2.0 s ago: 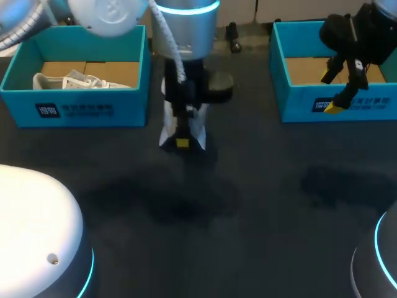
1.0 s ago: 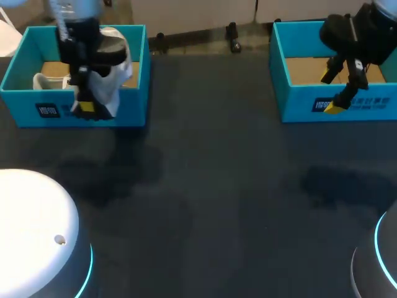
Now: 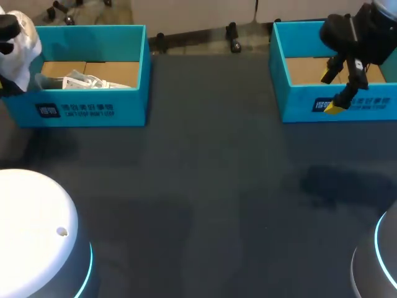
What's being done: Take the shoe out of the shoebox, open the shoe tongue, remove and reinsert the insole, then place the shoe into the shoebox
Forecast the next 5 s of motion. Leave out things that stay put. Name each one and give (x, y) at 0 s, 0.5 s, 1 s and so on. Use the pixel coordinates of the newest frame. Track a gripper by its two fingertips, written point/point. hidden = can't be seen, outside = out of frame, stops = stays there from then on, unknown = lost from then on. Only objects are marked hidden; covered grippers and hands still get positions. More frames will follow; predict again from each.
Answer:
beige and white sneaker: (11, 52) (20, 36) (30, 20) (42, 11) (44, 9) (48, 9) (51, 7) (61, 13) (68, 22) (70, 26) (72, 29)
robot's left gripper: outside (0, 65)/outside (17, 47)/(15, 51) (32, 36)/(31, 39) (33, 33)/(32, 36) (31, 31)/(29, 34) (21, 24)/(16, 26) (17, 24)/(11, 26) (17, 20)/(10, 19) (21, 24)/(15, 23) (23, 30)/(17, 29)

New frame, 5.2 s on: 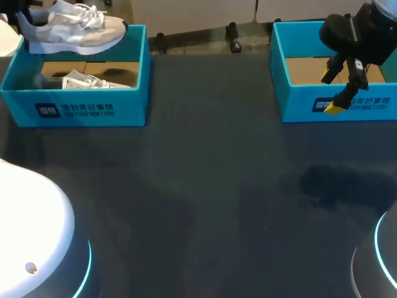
beige and white sneaker: (73, 30) (82, 40) (89, 49) (90, 56) (91, 60) stops
robot's left gripper: (26, 33)/(20, 33) (37, 43)/(32, 43) (45, 51)/(40, 51) (47, 58)/(41, 58) (49, 62)/(43, 61) (53, 64)/(42, 62) (59, 57)/(39, 55) (62, 47)/(36, 45) (56, 43)/(27, 42) (55, 46)/(25, 45) (54, 60)/(25, 58)

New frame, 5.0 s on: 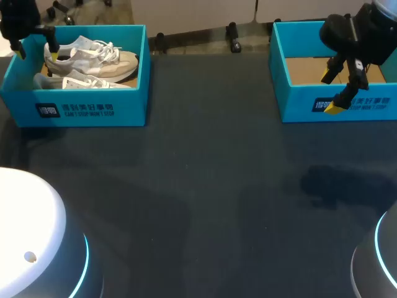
white sneaker with black logo: (83, 92) (83, 92) (83, 92) (83, 92) (83, 91) (82, 86) (78, 74) (73, 59) (68, 43) (66, 36) (70, 35)
robot's left gripper: (54, 60)/(25, 58) (51, 74)/(28, 72) (49, 83)/(29, 82) (50, 90)/(29, 88) (47, 96)/(34, 95) (41, 95)/(36, 94) (33, 79)/(29, 78) (25, 59)/(20, 59) (19, 45)/(14, 44) (15, 39)/(10, 38) (21, 39)/(16, 39)

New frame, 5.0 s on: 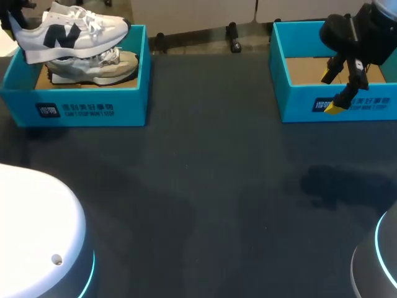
white sneaker with black logo: (70, 35) (94, 41) (117, 53) (144, 66) (176, 86) (209, 112) (222, 137) (223, 156) (220, 175) (215, 189) (213, 193)
robot's left gripper: (21, 39)/(16, 39) (42, 46)/(37, 46) (61, 57)/(55, 56) (85, 69)/(80, 68) (119, 88)/(113, 87) (148, 114)/(142, 113) (158, 136)/(152, 135) (160, 151)/(154, 149) (157, 170)/(152, 169) (158, 184)/(153, 183) (158, 189)/(150, 187)

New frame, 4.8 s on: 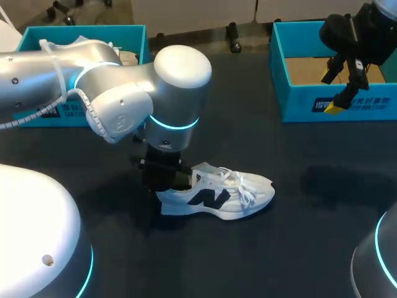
robot's left gripper: (157, 188)/(152, 187) (168, 187)/(147, 184) (176, 181)/(141, 187) (169, 177)/(135, 192) (171, 174)/(138, 191) (158, 151)/(133, 175) (148, 152)/(130, 178) (139, 158)/(126, 185) (133, 163)/(125, 190) (132, 173)/(126, 201) (128, 177)/(124, 205)

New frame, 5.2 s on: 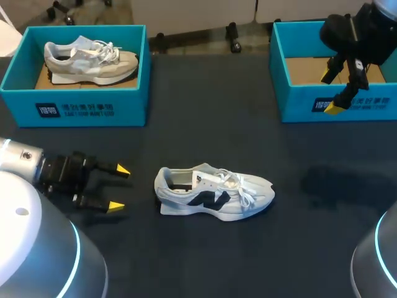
robot's left gripper: (128, 177)/(124, 205) (128, 177)/(124, 205) (129, 175)/(125, 203) (142, 172)/(139, 199) (157, 172)/(155, 199) (168, 174)/(166, 201) (175, 177)/(174, 204) stops

